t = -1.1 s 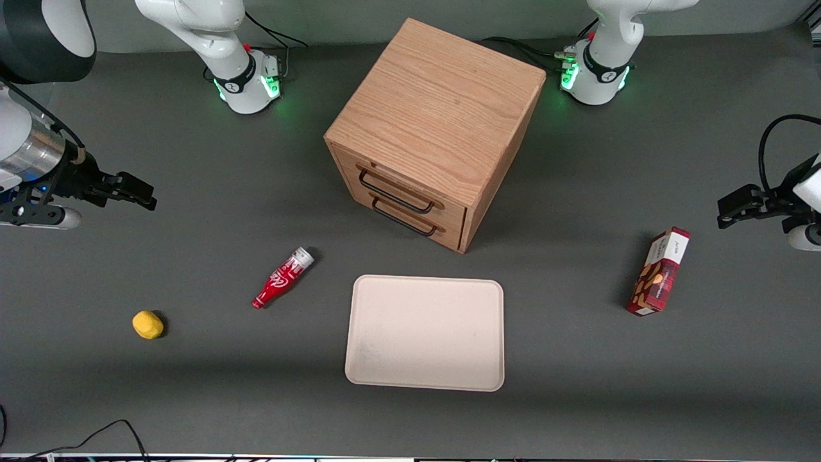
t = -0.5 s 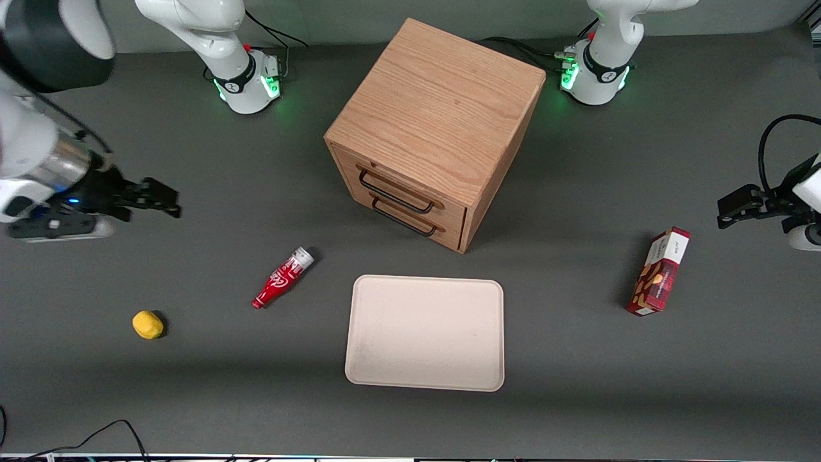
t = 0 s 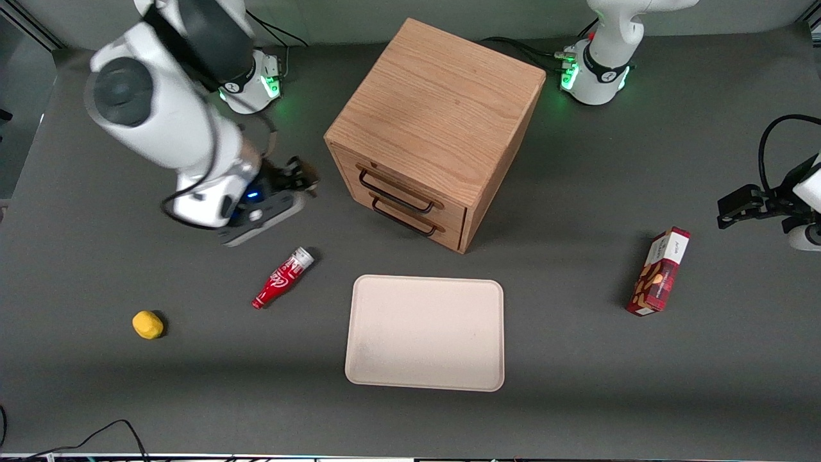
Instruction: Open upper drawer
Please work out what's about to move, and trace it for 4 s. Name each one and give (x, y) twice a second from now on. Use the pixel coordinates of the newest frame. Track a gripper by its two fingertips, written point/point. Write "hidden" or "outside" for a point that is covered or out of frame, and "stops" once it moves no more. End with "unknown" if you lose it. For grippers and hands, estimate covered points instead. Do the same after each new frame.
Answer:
wooden upper drawer: (422, 142) (422, 142) (422, 142) (421, 145) (408, 167) (378, 222) (369, 234) stops
gripper: (269, 218)/(311, 194) (345, 201)/(379, 170) (364, 226)/(391, 193) (373, 231)/(398, 199) (350, 260)/(375, 228) (304, 313)/(334, 281) (288, 327)/(320, 296) (289, 328)/(321, 298) (291, 317)/(323, 287)

